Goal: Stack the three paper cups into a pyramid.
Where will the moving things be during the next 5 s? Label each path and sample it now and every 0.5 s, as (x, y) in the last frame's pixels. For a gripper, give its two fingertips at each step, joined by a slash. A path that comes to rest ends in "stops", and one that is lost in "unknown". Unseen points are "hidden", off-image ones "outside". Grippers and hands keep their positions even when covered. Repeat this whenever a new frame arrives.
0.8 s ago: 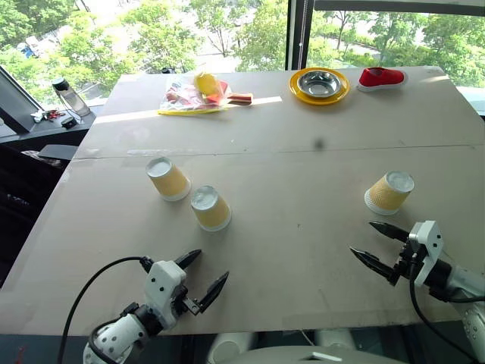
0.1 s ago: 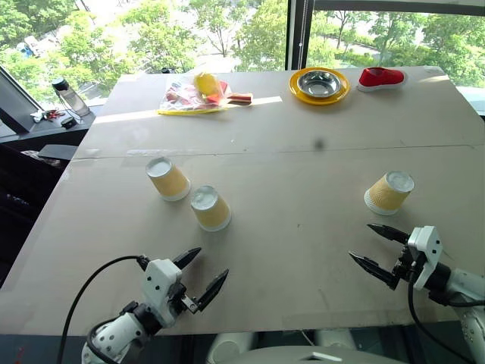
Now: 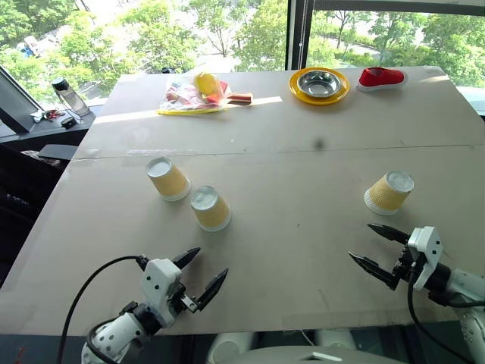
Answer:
yellow paper cup: (211, 209) (211, 209) (211, 209) (211, 209) (212, 209) (238, 187) (273, 162) stops
yellow paper cup: (389, 193) (389, 193) (389, 193) (389, 193) (389, 193) (389, 193) (387, 191) (384, 189) (383, 189) (384, 189) (344, 173)
left gripper: (201, 247)/(228, 268) (193, 223)/(223, 245) (197, 198)/(228, 217) (204, 181)/(235, 198) (208, 181)/(235, 194) (233, 166)/(255, 173) (271, 142)/(294, 152) (280, 141)/(301, 165) (279, 159)/(295, 191) (275, 166)/(291, 199) (241, 172)/(264, 197)
right gripper: (367, 224)/(348, 252) (364, 226)/(347, 256) (359, 214)/(342, 248) (356, 205)/(339, 241) (355, 205)/(339, 242) (362, 195)/(341, 225) (363, 175)/(334, 196) (390, 165)/(354, 180) (412, 167)/(373, 174) (405, 172)/(378, 176) (359, 154)/(338, 161)

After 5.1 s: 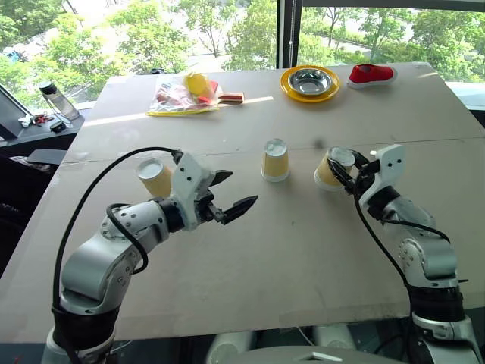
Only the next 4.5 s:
yellow paper cup: (275, 160) (275, 160) (278, 160) (280, 160) (282, 160) (282, 160) (285, 159) (273, 160) stops
yellow paper cup: (334, 169) (308, 162) (310, 161) (312, 161) (313, 161) (313, 161) (316, 160) (305, 159) stops
yellow paper cup: (159, 180) (159, 180) (162, 179) (166, 177) (168, 176) (164, 176) (181, 146) (284, 121) (294, 127) (299, 130)
left gripper: (233, 173)/(258, 196) (225, 171)/(253, 193) (193, 174)/(225, 188) (160, 178)/(197, 184) (134, 177)/(174, 177) (138, 162)/(173, 162) (160, 130)/(185, 132) (283, 93)/(299, 111) (291, 96)/(313, 122) (295, 97)/(317, 124)
right gripper: (348, 149)/(327, 158) (321, 143)/(301, 151) (319, 158)/(301, 177) (317, 174)/(301, 202) (314, 185)/(299, 223) (311, 184)/(297, 223) (327, 170)/(308, 204) (366, 158)/(336, 180) (369, 157)/(337, 179) (370, 156)/(336, 178)

